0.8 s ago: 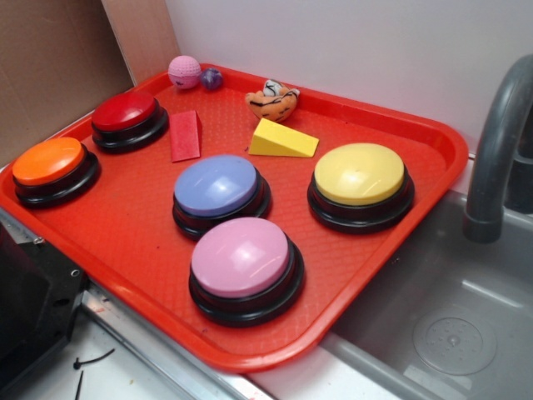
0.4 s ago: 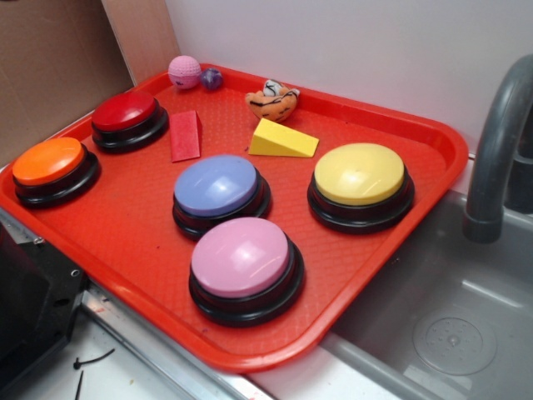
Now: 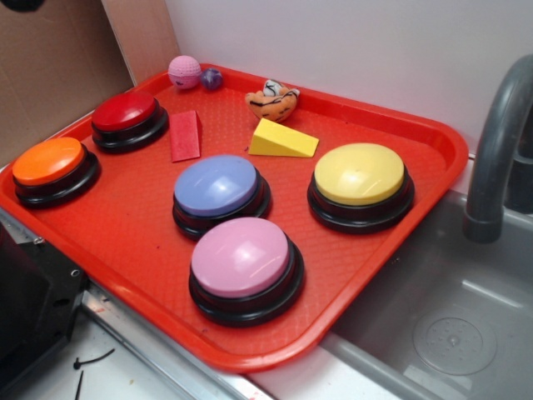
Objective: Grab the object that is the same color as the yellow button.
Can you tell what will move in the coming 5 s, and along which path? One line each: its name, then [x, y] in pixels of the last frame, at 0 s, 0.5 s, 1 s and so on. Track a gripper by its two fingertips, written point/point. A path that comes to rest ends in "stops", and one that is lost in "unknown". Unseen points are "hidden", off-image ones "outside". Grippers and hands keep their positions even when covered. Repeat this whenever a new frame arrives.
yellow wedge block: [281, 140] [281, 140] [281, 140] [281, 140] [281, 140] [282, 140] [282, 139] [278, 138] [259, 124] [216, 81] [173, 28]
orange plush tiger toy: [272, 102] [272, 102] [272, 102] [272, 102] [273, 102] [276, 103] hidden hidden hidden [236, 107] [246, 107]
robot's right gripper: outside outside/[127, 19] [218, 43]/[220, 74] [259, 77]/[260, 108] [274, 104]/[269, 137] [286, 120]/[280, 153] [294, 130]/[280, 165] [285, 135]/[274, 160] [272, 135]/[264, 158] [224, 68]/[237, 84] [163, 1]/[196, 9]

